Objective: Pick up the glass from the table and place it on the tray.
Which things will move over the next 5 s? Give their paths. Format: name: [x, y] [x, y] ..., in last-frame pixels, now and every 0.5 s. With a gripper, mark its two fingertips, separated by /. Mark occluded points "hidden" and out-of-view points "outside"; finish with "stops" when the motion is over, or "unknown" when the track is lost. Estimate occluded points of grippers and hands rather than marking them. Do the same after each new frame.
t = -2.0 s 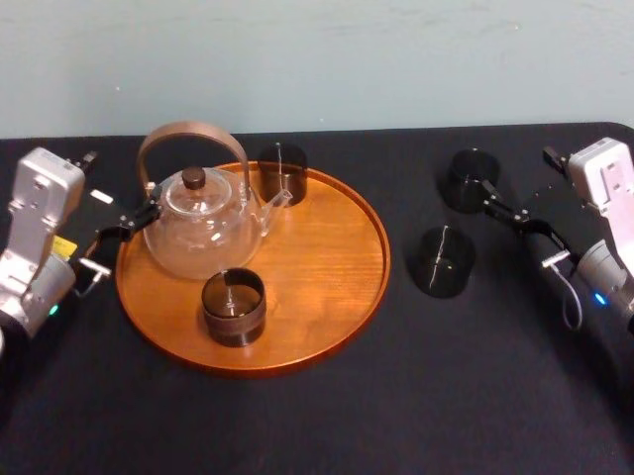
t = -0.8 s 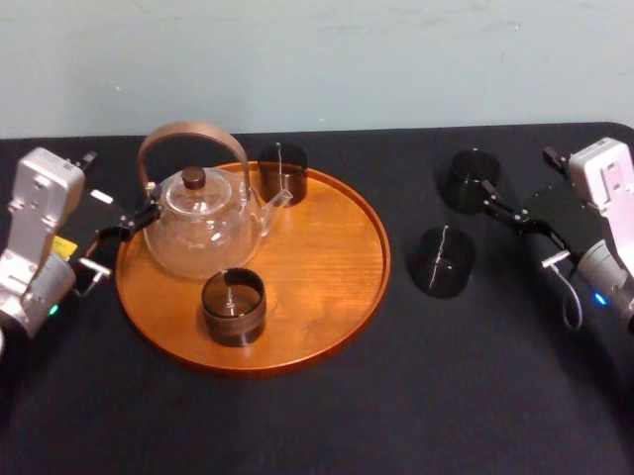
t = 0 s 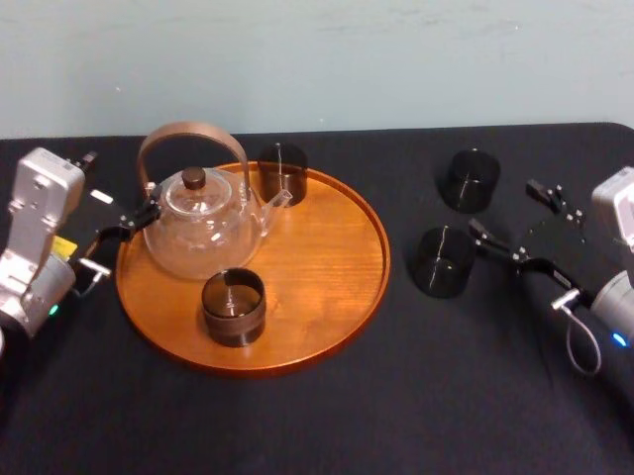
smoky glass cup: [444, 262] [444, 262] [444, 262] [444, 262] [444, 262] [444, 262] [441, 261] [439, 260] [430, 254] [399, 239] [360, 242]
robot's right gripper: [476, 226]/[529, 192] [454, 265]/[503, 230] [446, 284]/[494, 249] [445, 293]/[492, 259] [441, 285]/[486, 253] [424, 274]/[468, 243] [411, 274]/[453, 244] [413, 271]/[451, 244] [409, 267]/[447, 239] [381, 253]/[419, 219] [329, 257]/[365, 219]

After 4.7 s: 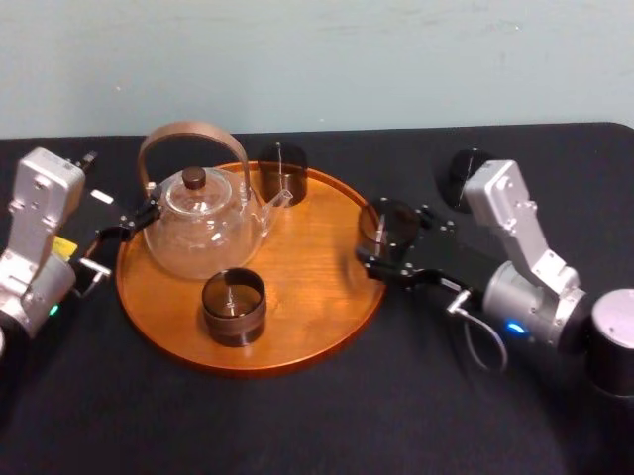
smoky glass cup: [387, 234] [341, 247] [311, 264] [304, 276] [305, 282] [306, 287] stops
robot's right gripper: [360, 252]/[397, 216] [312, 264]/[347, 225] [284, 285]/[317, 245] [279, 296]/[312, 256] [281, 301]/[314, 262] [281, 306]/[314, 268] [281, 307]/[315, 268] [281, 309]/[317, 266] [293, 309]/[329, 266] [321, 321]/[358, 279] [370, 298]/[410, 261]

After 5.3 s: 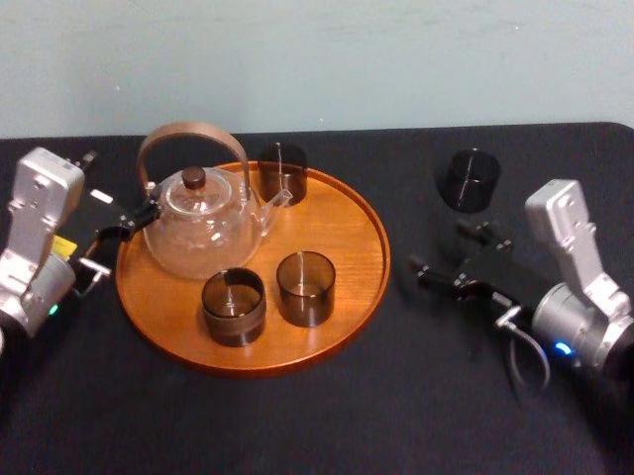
robot's right gripper: [413, 263]/[457, 232] [455, 233]/[502, 208] [474, 220]/[521, 201] [476, 202]/[523, 185] [466, 191]/[513, 175] [458, 188]/[504, 172] [448, 181]/[492, 164] stops

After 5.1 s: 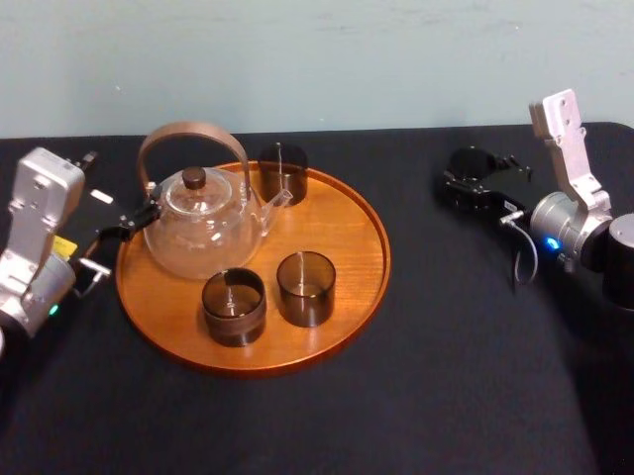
smoky glass cup: [470, 178] [471, 180] [471, 172] [454, 163] [418, 164] [382, 172] [356, 183] [336, 194] [331, 202] [331, 206] [331, 207]
robot's right gripper: [448, 179]/[489, 164] [450, 180]/[490, 166] [451, 171]/[492, 157] [435, 162]/[476, 145] [393, 168]/[433, 146] [357, 177]/[395, 154] [330, 188]/[367, 163] [313, 200]/[349, 174] [309, 208]/[345, 182] stops

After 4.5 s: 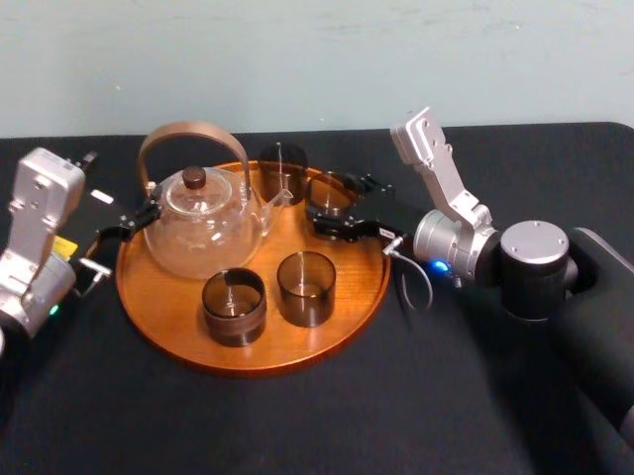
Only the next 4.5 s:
robot's right gripper: [310, 212]/[345, 186] [310, 213]/[345, 187] [310, 215]/[345, 189] [308, 216]/[347, 187] [311, 217]/[350, 188] [323, 230]/[361, 201] [346, 235]/[385, 204] [418, 200]/[463, 175] [450, 183]/[498, 163] [447, 185]/[494, 164]

